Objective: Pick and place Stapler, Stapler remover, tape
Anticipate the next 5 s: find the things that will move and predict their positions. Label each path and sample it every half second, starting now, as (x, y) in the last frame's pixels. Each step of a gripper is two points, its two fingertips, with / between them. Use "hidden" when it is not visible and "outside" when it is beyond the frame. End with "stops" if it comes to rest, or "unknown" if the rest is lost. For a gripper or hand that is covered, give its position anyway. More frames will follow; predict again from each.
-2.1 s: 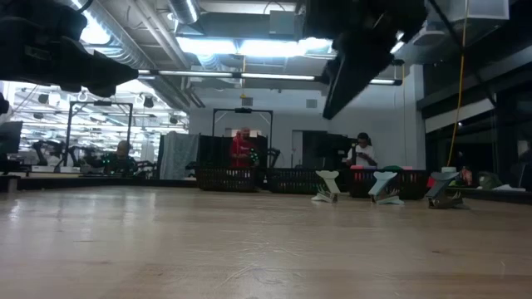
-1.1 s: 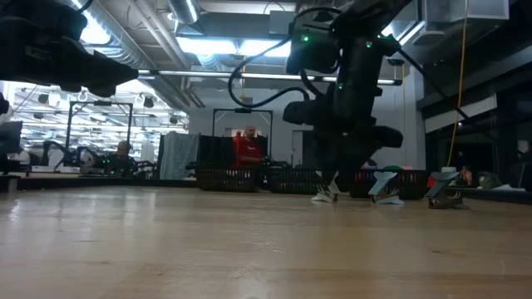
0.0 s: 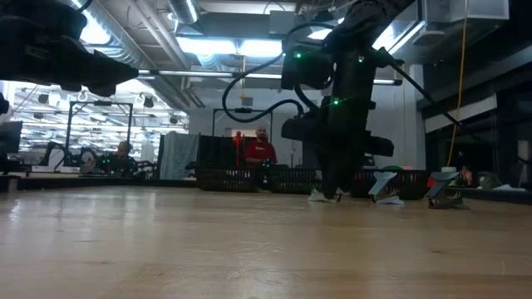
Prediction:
white staple remover: (324, 188) (288, 150) (266, 128) (264, 127) (255, 138) (245, 149) (248, 149) hidden hidden hidden hidden
robot's left gripper: (136, 73)/(130, 71) (136, 73)/(130, 71) (136, 73)/(130, 71) (136, 73)/(130, 71) (146, 50)/(144, 41) (147, 53)/(145, 44) (147, 53)/(145, 44) (147, 53)/(145, 45) (147, 53)/(145, 45) (147, 53)/(145, 45) (142, 50)/(137, 44)
robot's right gripper: (329, 199)/(334, 199) (298, 158)/(302, 159) (265, 119)/(268, 121) (263, 127)/(266, 129) (247, 152)/(250, 153) (248, 154)/(251, 155) (250, 154)/(253, 155) (245, 151)/(256, 155) (239, 135)/(248, 139) (244, 126)/(246, 128) (261, 117)/(261, 118)

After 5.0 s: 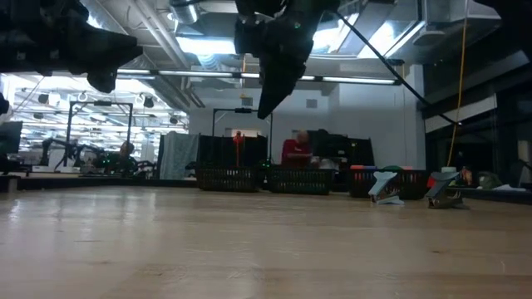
light blue staple remover: (385, 189) (385, 189) (385, 189) (385, 189) (385, 189) (387, 189) (407, 189) (407, 189) (407, 189) (407, 189) (386, 181)
robot's right gripper: (261, 117)/(261, 118) (274, 121)/(273, 122) (328, 130)/(325, 131) (374, 145)/(367, 145) (382, 182)/(359, 176) (385, 202)/(367, 197) (379, 199)/(377, 199) (395, 166)/(384, 165) (395, 179)/(375, 177) (402, 194)/(383, 192) (408, 199)/(404, 198)

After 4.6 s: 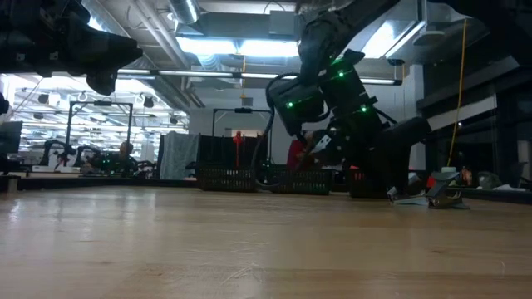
light blue staple remover: (407, 189) (381, 179) (355, 169) (295, 149) (245, 131) (234, 117) (241, 155) hidden hidden hidden hidden
robot's right gripper: (404, 194)/(385, 192) (404, 197)/(400, 197) (356, 172)/(353, 172) (288, 149)/(287, 148) (233, 120)/(233, 120) (224, 100)/(225, 100) (232, 151)/(233, 152) (234, 159)/(239, 160) (239, 129)/(244, 131) (237, 110)/(240, 113) (322, 129)/(312, 134)

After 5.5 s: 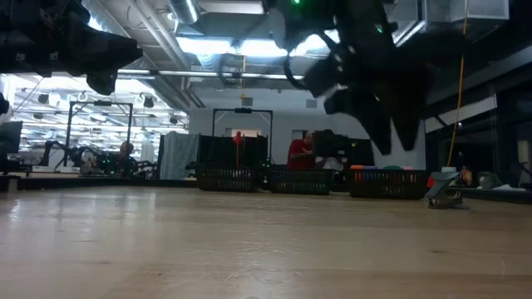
dark grey staple remover: (445, 191) (445, 191) (447, 191) (447, 191) (445, 191) (422, 190) (339, 177) (245, 151) (206, 115) (223, 120) (235, 147)
robot's right gripper: (408, 149)/(386, 152) (453, 178)/(424, 176) (446, 189)/(417, 184) (458, 191)/(425, 189) (450, 200)/(430, 197) (429, 198)/(422, 197) (339, 178)/(334, 178) (242, 145)/(240, 145) (202, 111)/(203, 110) (219, 115)/(220, 115) (231, 149)/(233, 148)

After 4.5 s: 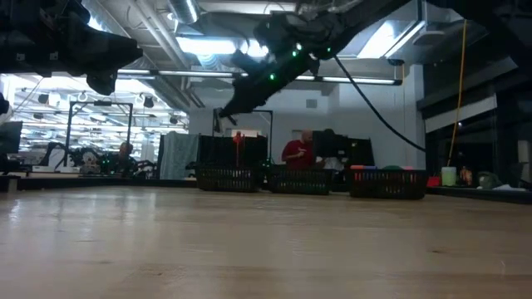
dark grey staple remover: (223, 120) (235, 147) (239, 168) hidden hidden hidden hidden hidden hidden hidden hidden
robot's right gripper: (219, 115)/(220, 115) (231, 149)/(233, 148) (231, 150)/(235, 148) (229, 150)/(237, 145) (238, 133)/(245, 131) (275, 90)/(276, 92) (355, 104)/(342, 109) (400, 106)/(381, 108) (405, 82)/(386, 87) (428, 144)/(402, 141) (427, 97)/(405, 100)

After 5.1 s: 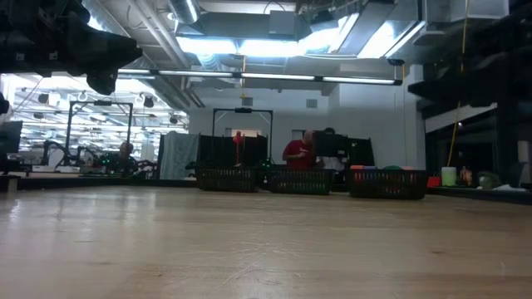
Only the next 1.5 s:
robot's right gripper: (430, 87)/(408, 92) (433, 63)/(412, 71) stops

